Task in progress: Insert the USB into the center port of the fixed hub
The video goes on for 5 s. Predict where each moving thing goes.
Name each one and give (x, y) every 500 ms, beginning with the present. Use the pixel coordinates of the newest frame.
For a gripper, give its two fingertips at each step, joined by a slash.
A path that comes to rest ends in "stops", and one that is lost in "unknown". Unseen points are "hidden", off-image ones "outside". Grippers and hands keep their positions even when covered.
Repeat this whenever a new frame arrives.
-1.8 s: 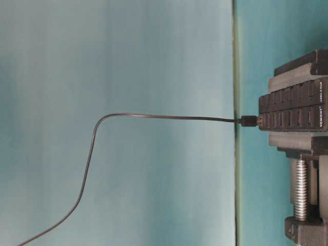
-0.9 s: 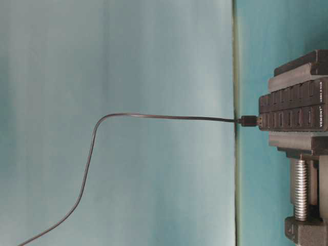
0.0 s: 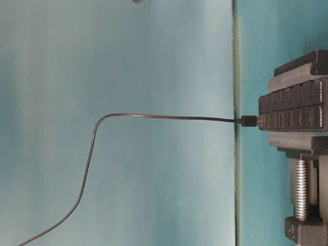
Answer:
robot's right gripper: outside (166, 32)/(166, 32) (186, 68)/(186, 68) (211, 99)/(211, 99) (221, 103)/(221, 103) (228, 110)/(226, 110) (239, 118)/(221, 112) (248, 125)/(230, 119) (247, 132)/(231, 125) (245, 130)/(235, 126) (243, 129)/(241, 128)

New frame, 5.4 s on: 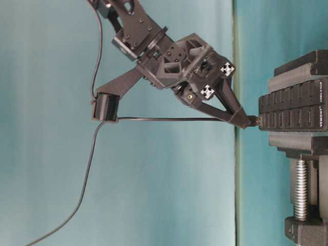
black USB plug with cable: (252, 121) (232, 121) (232, 122) (232, 123) (233, 125) (254, 121) (265, 118) (266, 119) (269, 120) stops
robot's right gripper: (243, 129)/(240, 128) (223, 128)/(221, 127) (203, 130)/(201, 130) (207, 133)/(205, 132) (221, 132)/(220, 132) (246, 131)/(244, 131) (255, 127)/(253, 126) (256, 129)/(254, 128) (261, 128)/(258, 128) (265, 130)/(262, 129) (265, 128)/(262, 128)

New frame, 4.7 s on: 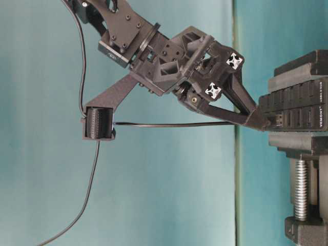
robot's right gripper: (265, 130)/(262, 129) (269, 125)/(266, 124) (272, 122)/(269, 122) (275, 120)/(272, 120) (280, 119)/(277, 118) (272, 122)/(270, 122) (269, 132)/(261, 130) (265, 137)/(243, 129) (248, 135)/(228, 128) (245, 125)/(226, 119) (236, 109)/(218, 107)

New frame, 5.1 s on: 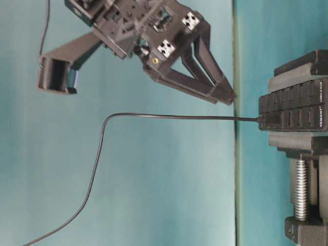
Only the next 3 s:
robot's right gripper: (234, 105)/(216, 104) (222, 84)/(206, 86) (203, 67)/(191, 72) (205, 53)/(192, 62) (203, 53)/(191, 62) (208, 48)/(196, 57) (205, 50)/(194, 59)

